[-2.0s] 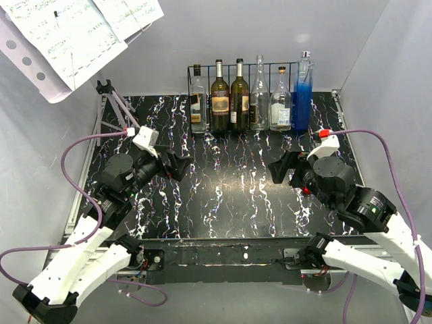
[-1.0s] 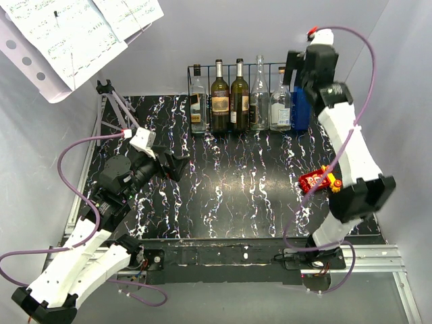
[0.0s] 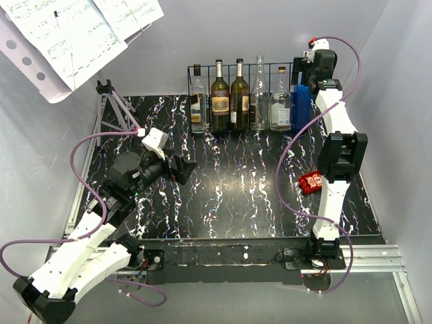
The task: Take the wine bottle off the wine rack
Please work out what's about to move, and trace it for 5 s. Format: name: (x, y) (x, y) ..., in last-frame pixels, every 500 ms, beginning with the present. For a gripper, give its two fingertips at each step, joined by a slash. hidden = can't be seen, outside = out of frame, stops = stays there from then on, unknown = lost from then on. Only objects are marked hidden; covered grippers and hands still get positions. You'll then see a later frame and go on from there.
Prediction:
blue glass bottle: (302, 95) (302, 95) (302, 95) (304, 93) (303, 93) (265, 130) (250, 151) (250, 161) (254, 163) stops
robot's right gripper: (296, 75)/(318, 75) (292, 72)/(313, 72) (297, 75)/(312, 75) (299, 74)/(315, 74) (301, 67)/(318, 66) (255, 123)/(266, 114) (241, 147)/(248, 133) (242, 158)/(250, 144) (244, 157)/(254, 140) (250, 149)/(263, 131) (261, 117)/(280, 104)

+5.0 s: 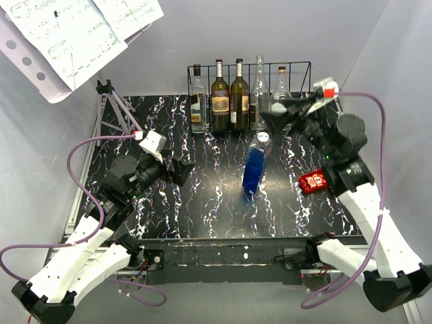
short round clear bottle with white label: (281, 105) (281, 105) (281, 105) (281, 105) (281, 105) (281, 105) (281, 106) (284, 110) (288, 121) (287, 149) (281, 169)
robot's right gripper: (262, 111)/(283, 100) (275, 84)/(296, 84) (281, 80)/(295, 80) (273, 77)/(286, 77) (276, 78)/(284, 78) (275, 77)/(283, 77) (277, 77)/(286, 77) (282, 84)/(291, 83) (291, 99)/(300, 98) (283, 127)/(292, 125) (279, 147)/(288, 143)

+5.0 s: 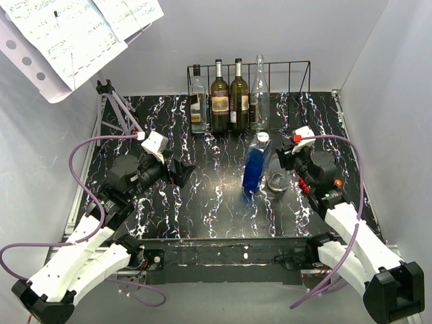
robot's right gripper: (278, 146)/(287, 143) (282, 141)/(298, 137) (289, 107)/(308, 105) (263, 68)/(282, 66) (257, 66)/(276, 66) (253, 69)/(270, 68) (252, 73)/(266, 73) stops

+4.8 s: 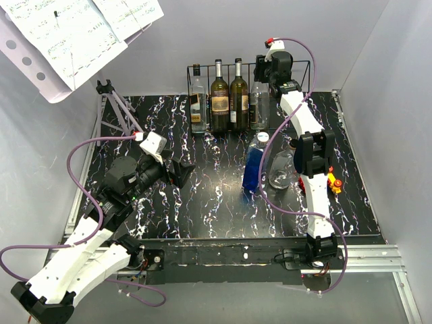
tall clear wine bottle: (260, 99) (260, 99) (259, 98) (259, 98) (259, 96) (259, 92) (253, 87) (236, 92) (213, 123) (189, 161) (192, 173)
robot's left gripper: (175, 153)/(195, 165) (175, 153)/(195, 165) (175, 153)/(195, 165) (175, 152)/(195, 165) (176, 153)/(196, 165) (175, 152)/(196, 165) (173, 152)/(194, 163) (164, 150)/(187, 158) (152, 145)/(178, 144) (149, 143)/(174, 143) (153, 151)/(177, 151)
robot's right gripper: (255, 70)/(266, 69) (255, 74)/(266, 73) (254, 74)/(264, 73) (253, 72)/(263, 71) (253, 73)/(262, 71) (255, 68)/(264, 65) (249, 64)/(259, 61) (229, 63)/(238, 58) (207, 104)/(214, 97) (186, 145)/(192, 137) (184, 160)/(189, 152)

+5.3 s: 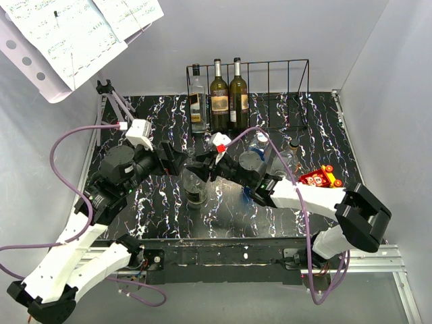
tall clear wine bottle: (194, 182) (194, 182) (193, 181) (177, 169) (148, 164) (135, 160) stops
robot's left gripper: (165, 152)/(188, 155) (175, 151)/(196, 158) (185, 154)/(196, 157) (168, 139)/(173, 139) (133, 139)/(140, 138) (117, 136)/(124, 134) (108, 133)/(132, 127) (119, 99)/(147, 96) (177, 84)/(199, 83) (193, 77)/(210, 76) (188, 72)/(202, 71)
robot's right gripper: (187, 165)/(192, 157) (193, 164)/(203, 149) (224, 163)/(235, 148) (245, 161)/(258, 148) (256, 160)/(271, 148) (257, 162)/(272, 150) (263, 164)/(278, 152) (266, 167)/(281, 156) (275, 171)/(290, 159) (280, 168)/(295, 156) (280, 168)/(295, 157)

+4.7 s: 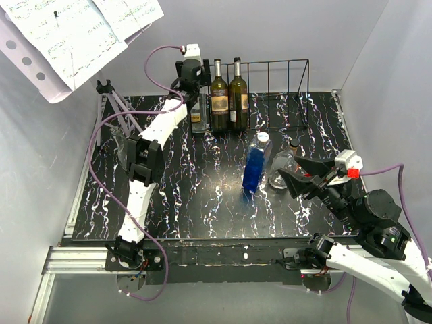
square clear bottle with black and gold label: (198, 103) (198, 103) (198, 103) (200, 100) (200, 100) (204, 117) (213, 153) (221, 189) (248, 202) (272, 205) (281, 202)
robot's left gripper: (191, 74)/(205, 73) (191, 73)/(205, 72) (199, 74)/(204, 74) (202, 75)/(207, 75) (198, 75)/(203, 76) (199, 79)/(204, 80) (193, 106)/(199, 109) (221, 164)/(225, 169) (249, 181)/(252, 187) (284, 185)/(288, 191) (292, 175)/(301, 191)
robot's right gripper: (280, 169)/(295, 157) (279, 167)/(295, 155) (275, 165)/(291, 153) (274, 164)/(290, 152) (276, 165)/(291, 153) (277, 165)/(293, 154) (280, 165)/(296, 154) (284, 164)/(300, 153) (305, 151)/(323, 138) (310, 147)/(331, 131) (315, 149)/(335, 134)

